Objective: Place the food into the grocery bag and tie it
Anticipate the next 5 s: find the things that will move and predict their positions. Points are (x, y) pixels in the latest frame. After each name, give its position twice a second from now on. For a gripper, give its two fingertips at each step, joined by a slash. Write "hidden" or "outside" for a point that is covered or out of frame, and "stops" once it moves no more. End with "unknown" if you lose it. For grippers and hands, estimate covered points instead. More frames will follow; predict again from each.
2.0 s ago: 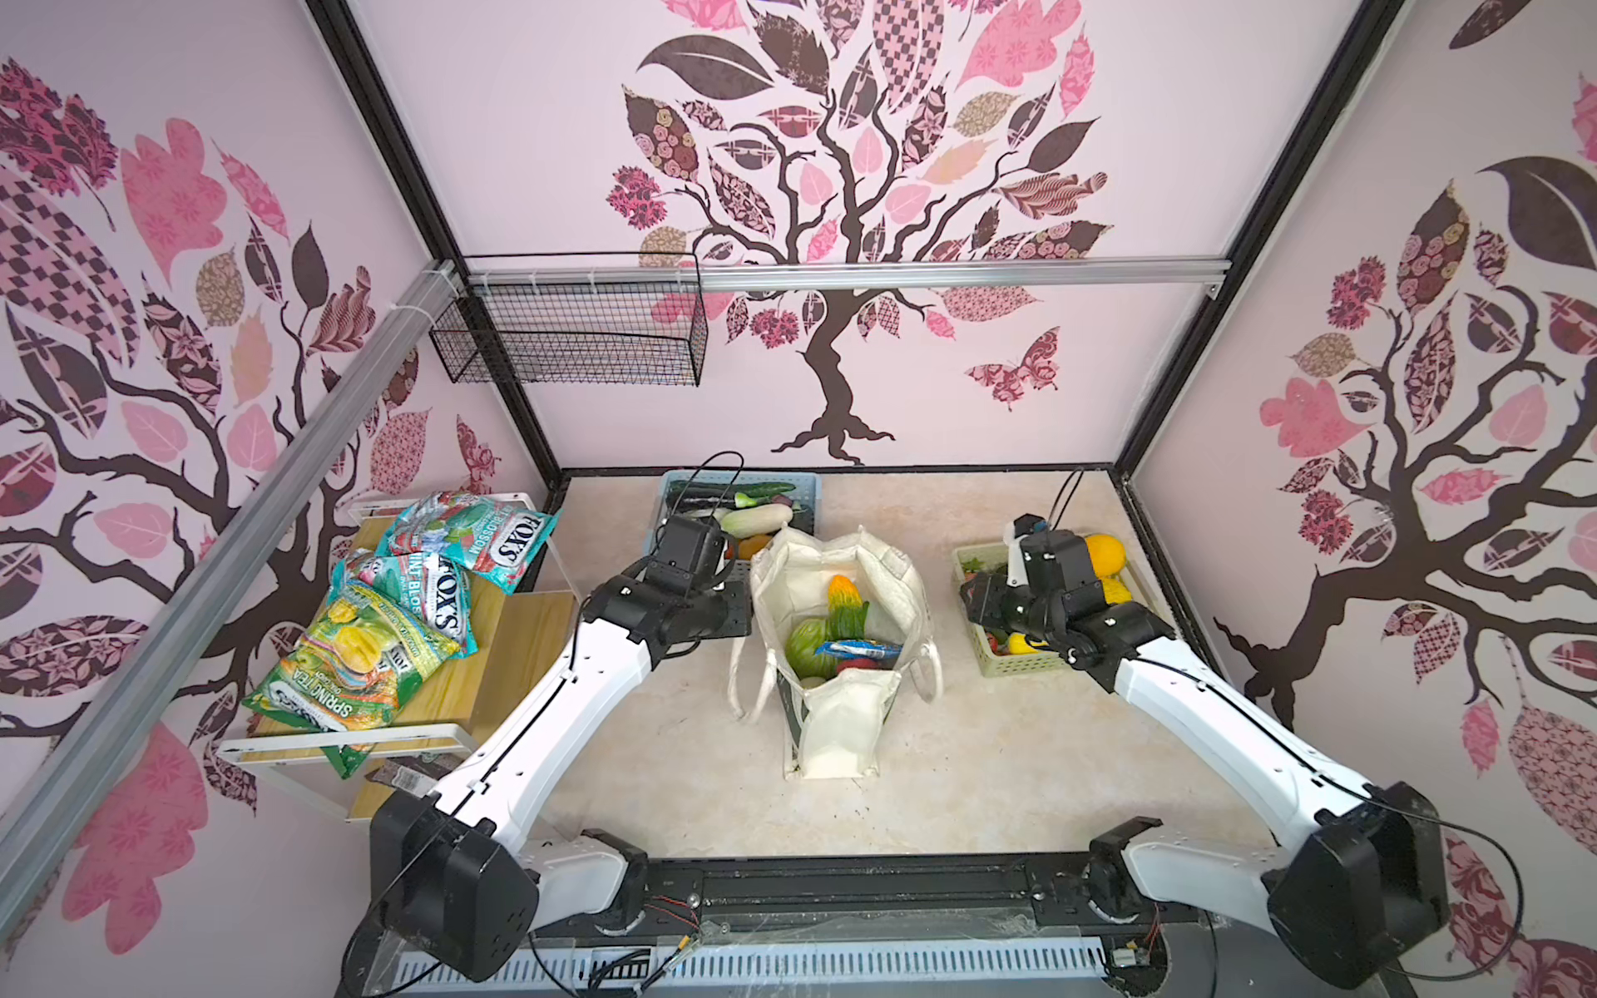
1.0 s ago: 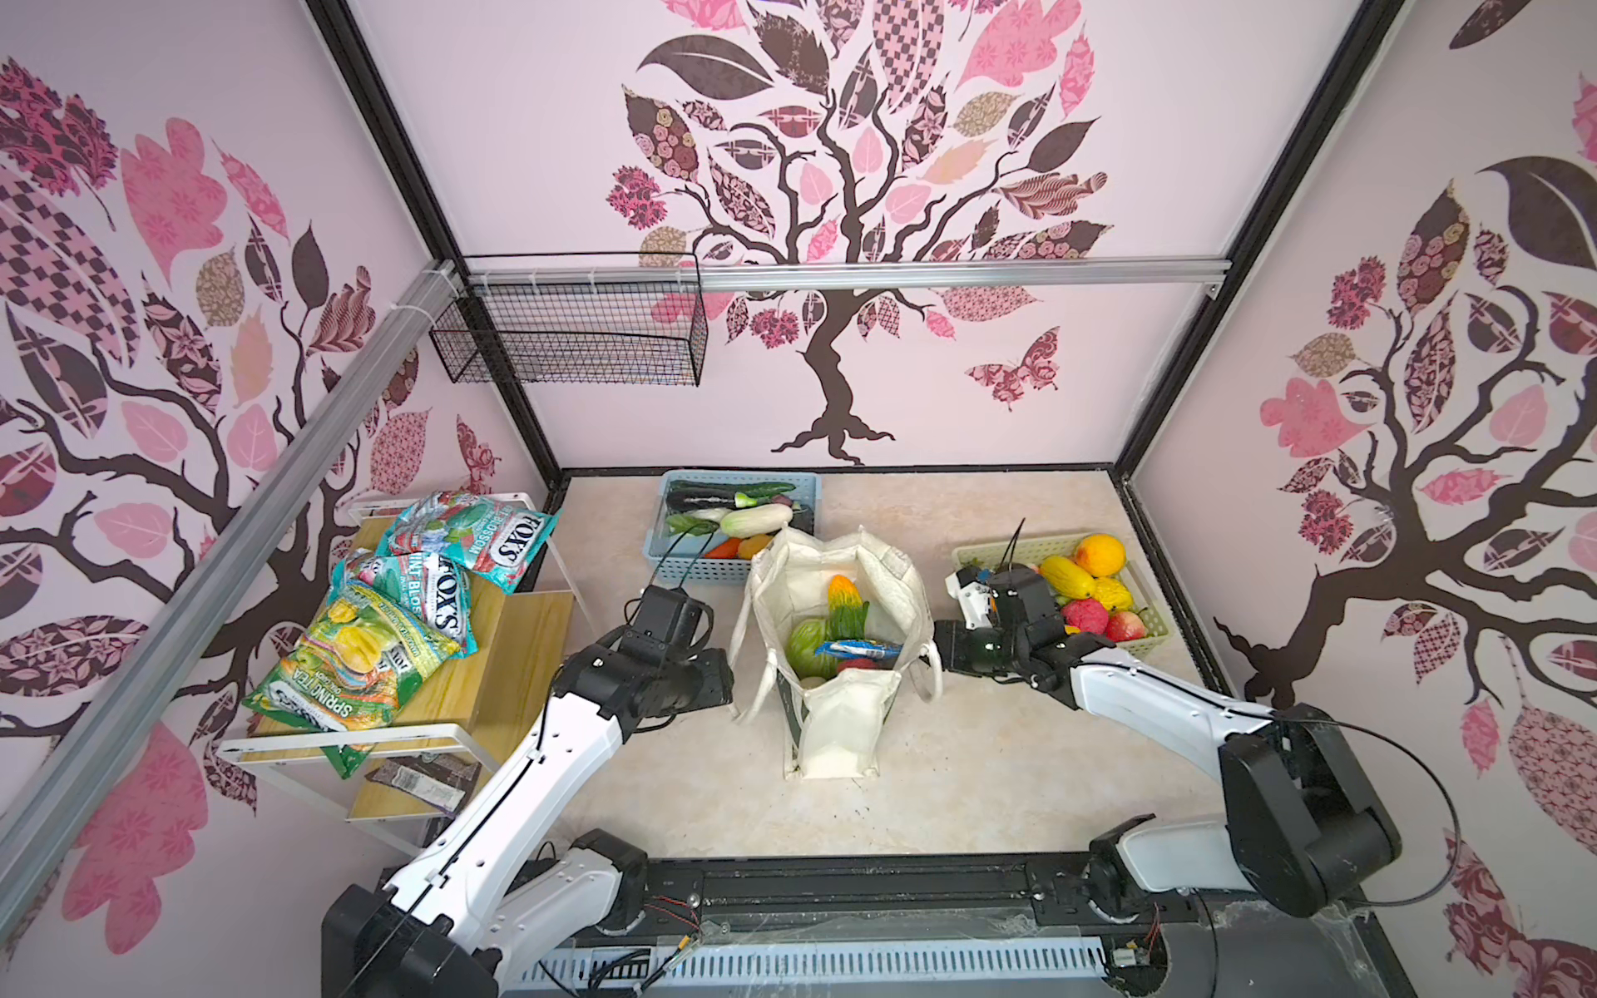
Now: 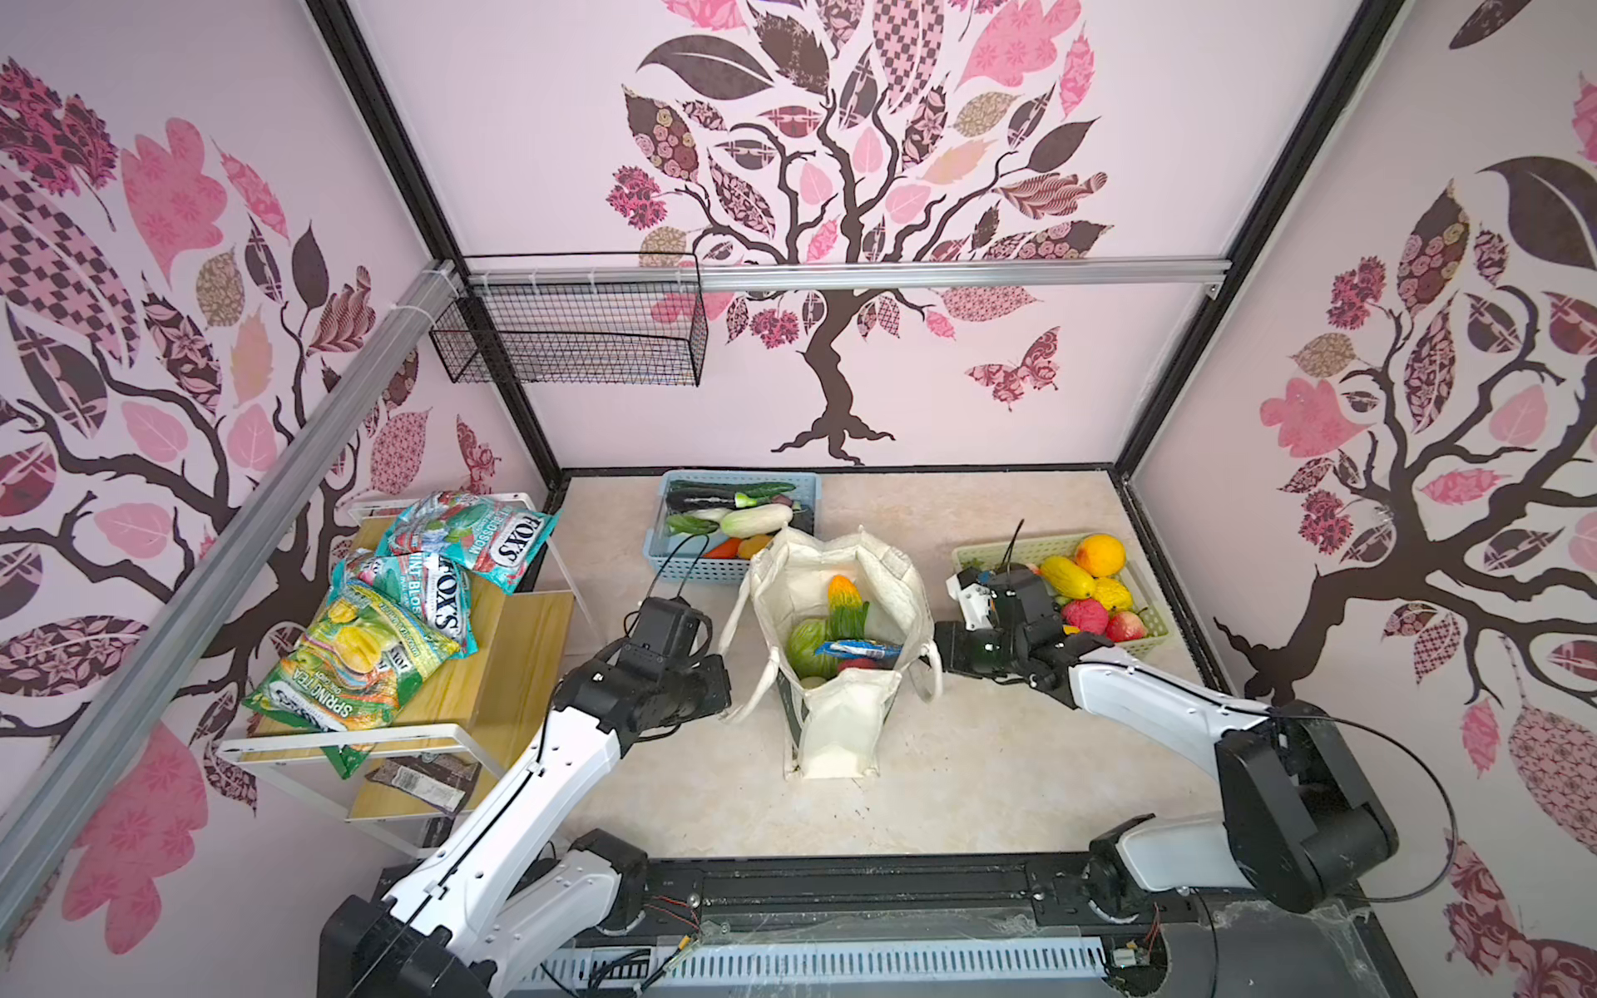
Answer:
cream canvas tote bag: (838, 649) (849, 644) (851, 640) (839, 637) (828, 632) (818, 632) (810, 639) (808, 642) stops
robot's left gripper: (720, 690)/(728, 688) (712, 623)/(720, 622) (705, 591)/(713, 589) (699, 576)/(707, 575) (702, 546)/(711, 545) (754, 524)/(765, 522) (766, 518)/(777, 515) (770, 515)/(784, 511) (785, 520)/(812, 515) (783, 519)/(822, 512) (795, 540)/(845, 540)
robot's right gripper: (910, 647)/(929, 652) (908, 651)/(928, 656) (917, 662)/(927, 665) (941, 650)/(946, 651) (973, 545)/(979, 546) (906, 517)/(910, 516) (837, 537)/(841, 536) (789, 569)/(793, 568) (775, 571)/(778, 570) (776, 570)/(779, 568) (789, 587)/(793, 585)

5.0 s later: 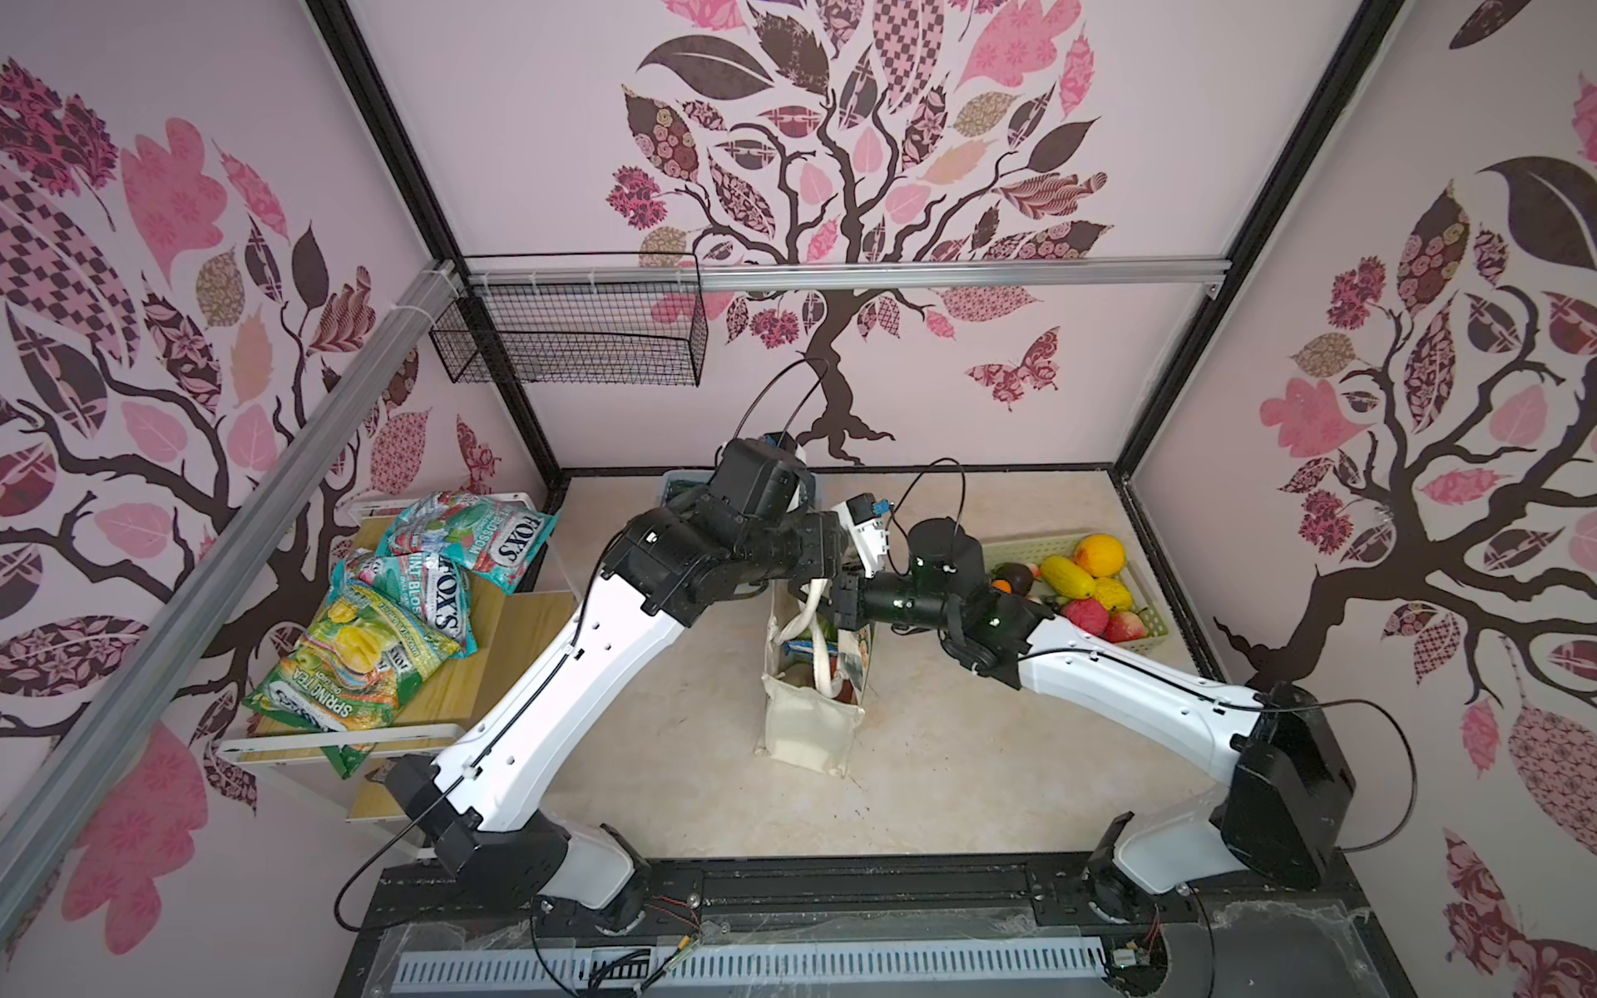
robot's left gripper: (795, 540)/(845, 540) (783, 533)/(834, 532) (763, 519)/(807, 513) (745, 540)/(783, 533) (762, 541)/(803, 532) (783, 549)/(820, 542) (801, 546)/(810, 544) stops
robot's right gripper: (789, 587)/(793, 585) (815, 572)/(818, 571) (813, 579)/(816, 578) (807, 585)/(809, 584) (795, 584)/(798, 583) (789, 580)/(792, 578) (787, 579)/(793, 576) (819, 590)/(835, 579) (840, 631)/(856, 617) (808, 633)/(816, 613) (786, 642)/(791, 615)

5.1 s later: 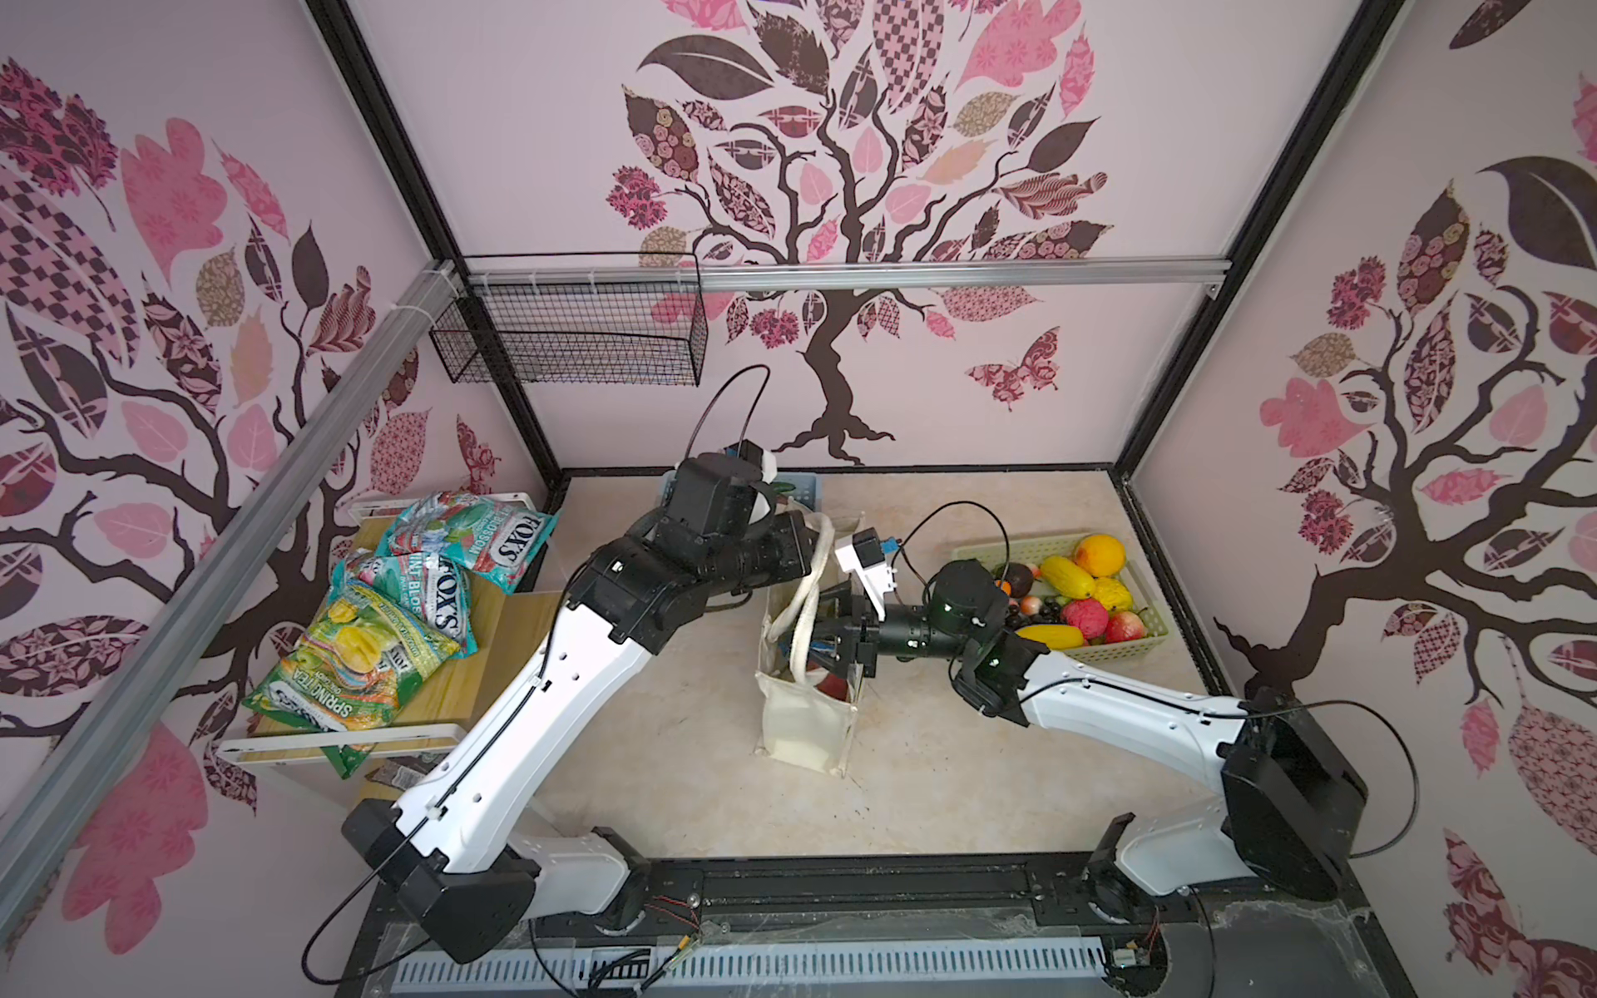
cream canvas tote bag: (808, 646) (808, 646) (816, 646) (824, 646) (833, 646) (842, 646) (845, 646) (853, 655) (864, 671) (866, 671) (826, 664)
robot's left gripper: (814, 542)/(819, 541) (813, 537)/(818, 536) (798, 533)/(802, 532) (781, 550)/(786, 548) (763, 570)/(767, 569) (724, 595)/(728, 592) (701, 604)/(705, 601) (709, 610)/(712, 607) (715, 622)/(718, 619) (716, 624)/(719, 622) (673, 600)/(705, 580)
robot's right gripper: (782, 640)/(787, 612) (770, 617)/(773, 605) (805, 598)/(808, 596) (867, 579)/(871, 580) (898, 579)/(903, 580) (908, 592)/(913, 593) (926, 591)/(930, 592) (934, 589)/(938, 590) (963, 601)/(965, 603) (961, 599)/(965, 602) (1016, 530)/(1036, 549)

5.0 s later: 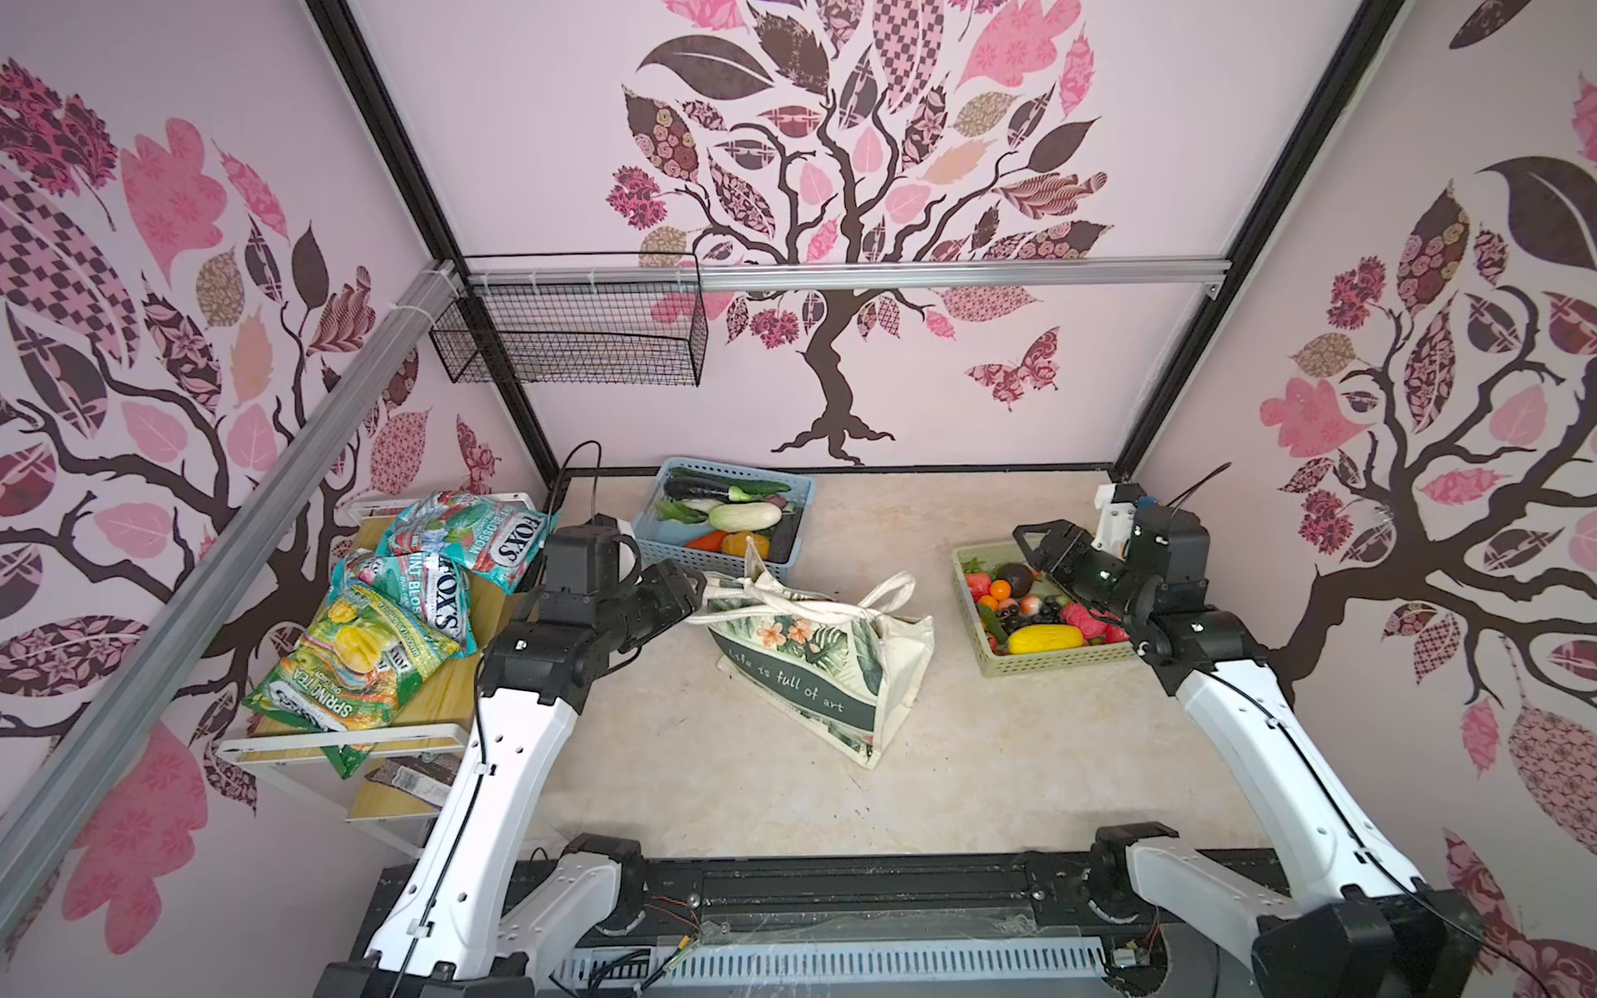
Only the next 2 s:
robot's left gripper: (673, 600)/(705, 580) (620, 596)/(685, 575) (604, 623)/(665, 615) (612, 607)/(670, 600) (616, 604)/(674, 598)
robot's right gripper: (1016, 530)/(1036, 549) (971, 563)/(1023, 585) (1011, 602)/(1072, 616) (1040, 587)/(1100, 601) (1037, 585)/(1098, 598)

